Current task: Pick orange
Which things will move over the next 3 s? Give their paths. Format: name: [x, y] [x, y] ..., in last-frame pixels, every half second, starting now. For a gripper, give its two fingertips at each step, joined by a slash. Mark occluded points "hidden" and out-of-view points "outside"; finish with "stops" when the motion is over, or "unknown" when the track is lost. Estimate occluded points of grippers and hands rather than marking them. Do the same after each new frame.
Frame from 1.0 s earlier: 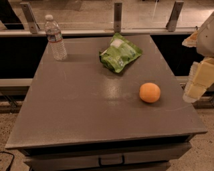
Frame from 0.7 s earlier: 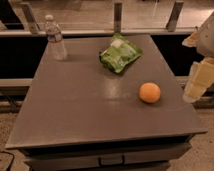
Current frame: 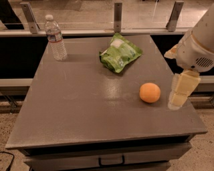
orange: [150, 93] [150, 93] [150, 93] [150, 93] [149, 96] [148, 89] [145, 79]
robot gripper: [173, 107]/[165, 55] [167, 110]/[159, 63] [161, 114]/[153, 69] [155, 113]/[148, 76] [149, 106]/[145, 88] [148, 99]/[144, 80] [146, 89]/[141, 69]

